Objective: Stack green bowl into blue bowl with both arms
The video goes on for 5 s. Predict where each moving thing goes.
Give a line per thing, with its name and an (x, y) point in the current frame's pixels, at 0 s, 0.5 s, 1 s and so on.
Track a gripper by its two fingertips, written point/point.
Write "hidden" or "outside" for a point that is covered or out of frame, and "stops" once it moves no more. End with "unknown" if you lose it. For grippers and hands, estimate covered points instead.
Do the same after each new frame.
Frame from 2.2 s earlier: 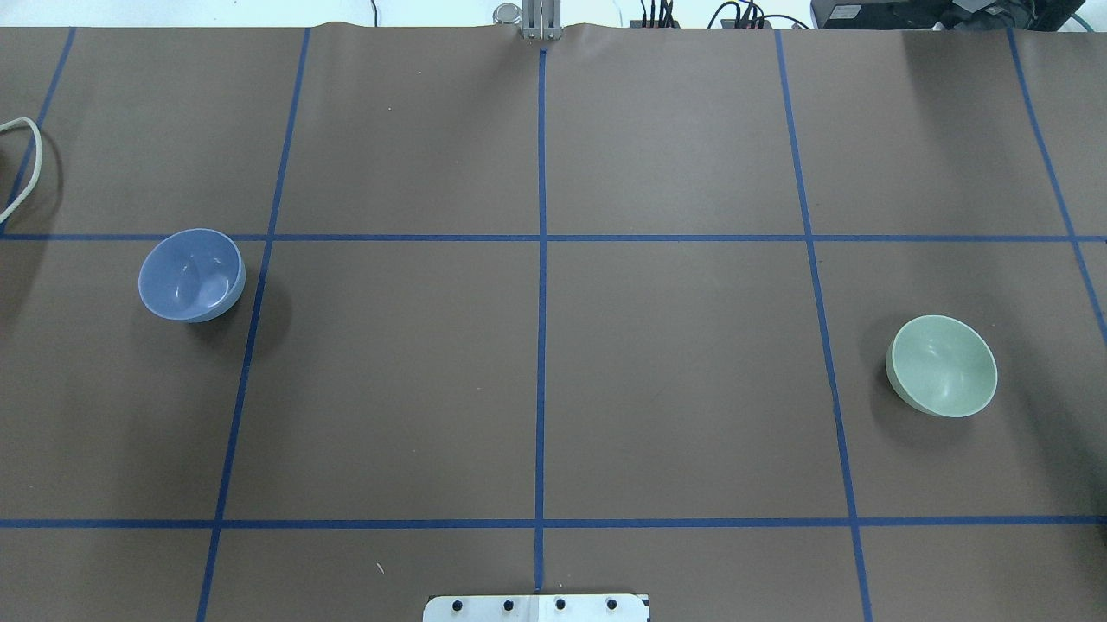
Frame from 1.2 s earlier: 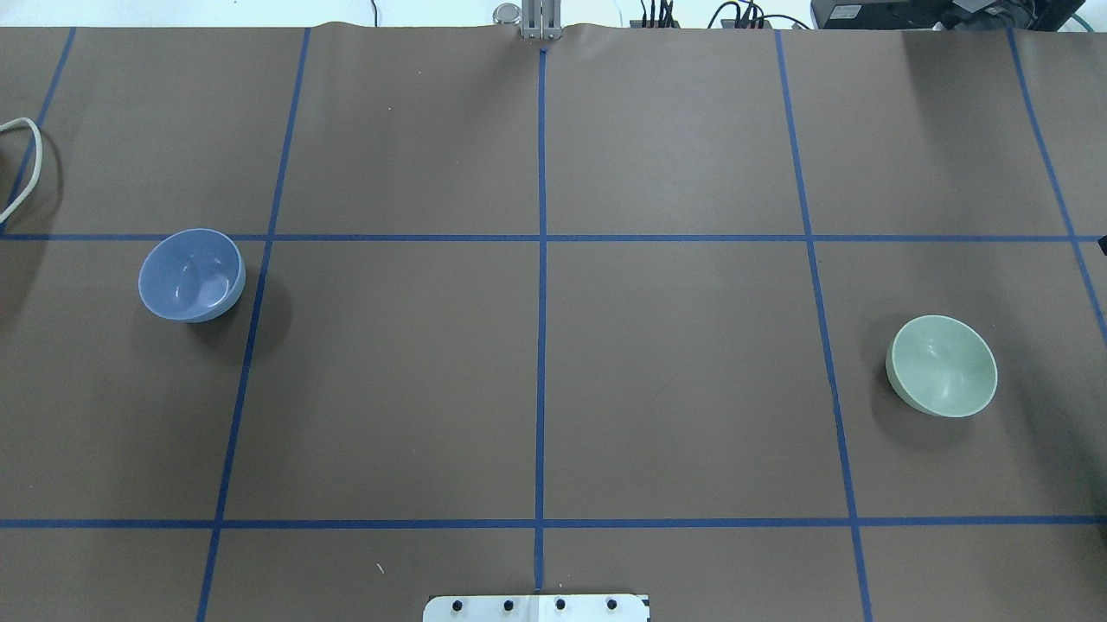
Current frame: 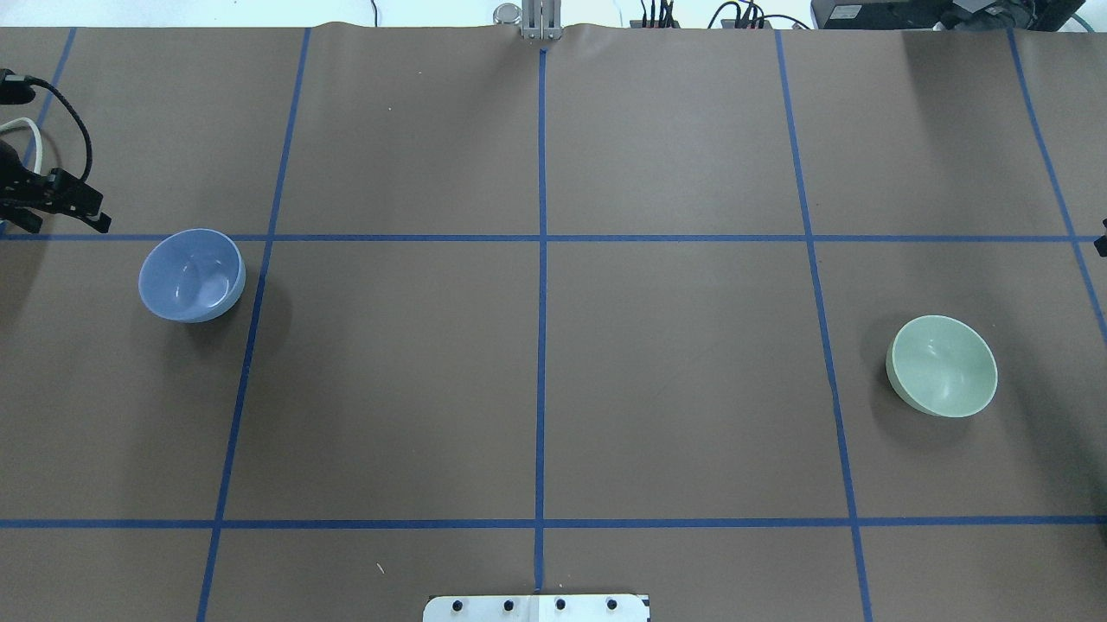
blue bowl: (192, 276) (192, 276) (192, 276) (192, 276) (193, 276) (195, 276) (202, 272) (215, 264) (228, 256) (272, 227) (364, 225)
robot's left gripper: (38, 226)/(102, 226) (87, 253)/(148, 253) (107, 269)/(163, 269) (116, 274)/(162, 274) (128, 277)/(163, 278) (140, 276)/(170, 277) (151, 276)/(174, 276) (160, 275)/(170, 275) (182, 262)/(184, 262) (220, 240)/(222, 240) (314, 239)/(316, 238)

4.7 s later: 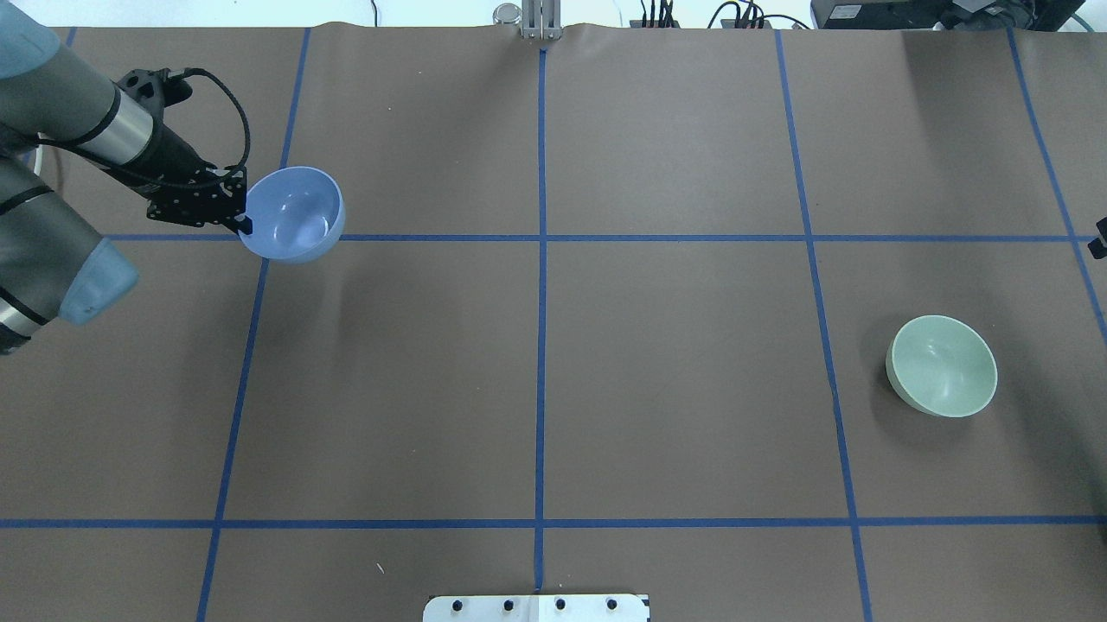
blue bowl: (292, 214) (402, 229) (492, 235) (520, 252) (544, 269) stops
robot's left gripper: (248, 230)/(251, 229) (356, 248)/(358, 247) (447, 251)/(449, 250) (495, 269)/(497, 268) (495, 284)/(497, 283) (487, 286)/(504, 279) (436, 254)/(497, 235) (318, 164)/(388, 151) (231, 134)/(301, 130) (220, 135)/(289, 133) (217, 138)/(286, 135)
robot's right gripper: (1096, 246)/outside (1088, 236)/outside (1083, 229)/outside (1053, 219)/outside (1046, 215)/outside (1045, 215)/outside (1034, 220)/(1095, 208) (1008, 275)/(1059, 261) (993, 314)/(1040, 299) (977, 344)/(1020, 325) (963, 358)/(997, 341)

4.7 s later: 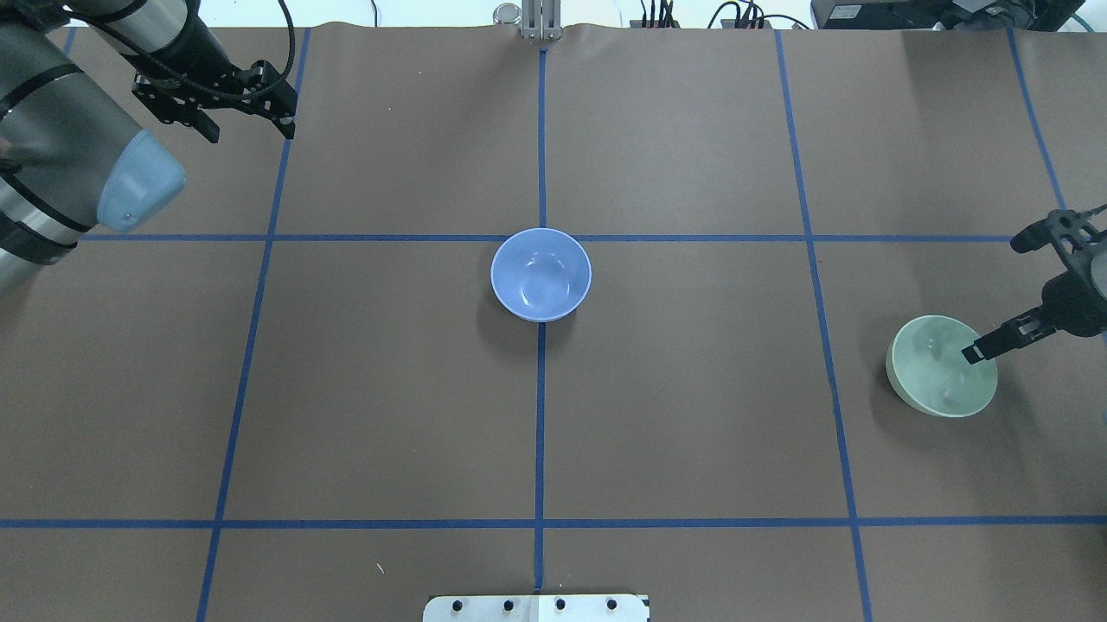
green bowl: (941, 366) (938, 367) (935, 368) (915, 351) (880, 318) (801, 254) (705, 232) (596, 232) (562, 239) (542, 246) (536, 248)
robot's right gripper: (970, 351)/(1011, 332) (961, 360)/(987, 346) (961, 353)/(968, 349) (957, 346)/(959, 345) (928, 319)/(931, 318) (833, 251)/(836, 250) (742, 230)/(745, 229) (641, 230)/(644, 230) (606, 237)/(609, 236) (586, 246)/(589, 245) (582, 247)/(585, 246)

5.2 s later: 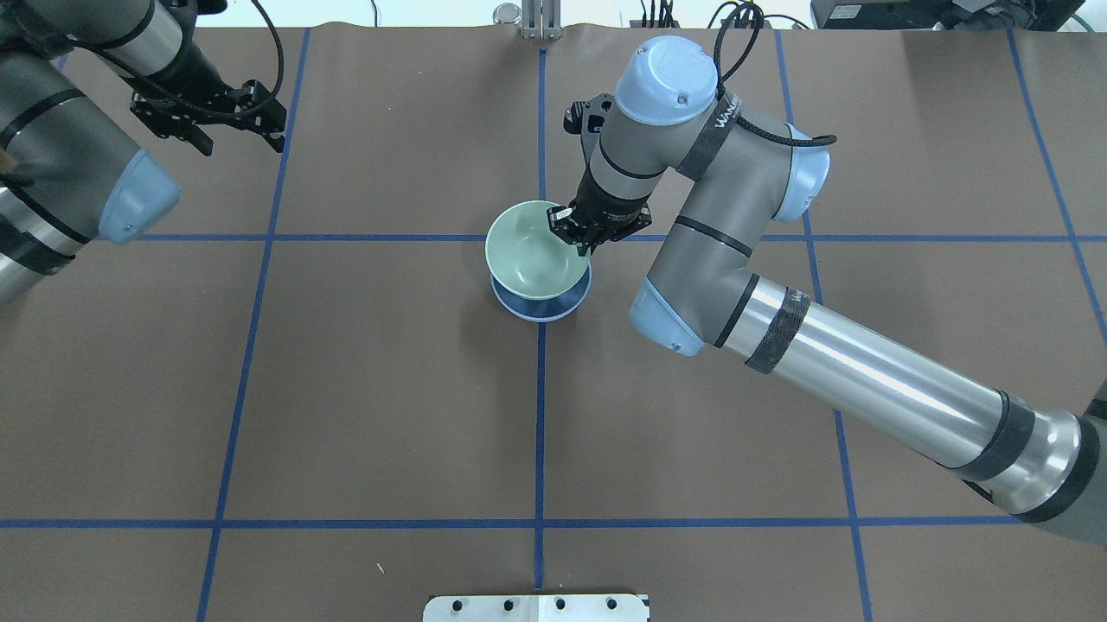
robot's left gripper: (212, 148)/(278, 146) (212, 148)/(278, 146) (212, 149)/(278, 146) (212, 150)/(278, 147) (211, 151)/(278, 149) (212, 151)/(278, 148) (212, 146)/(278, 146) (195, 135)/(260, 138) (122, 126)/(188, 135) (30, 121)/(97, 136) outside/(29, 156)
robot's right gripper: (582, 249)/(585, 249) (580, 255)/(583, 255) (580, 256)/(583, 256) (581, 257)/(584, 256) (574, 258)/(593, 256) (553, 251)/(614, 243) (565, 234)/(624, 227) (609, 191)/(666, 186) (734, 146)/(790, 146) (926, 144)/(983, 150) (1078, 216)/outside

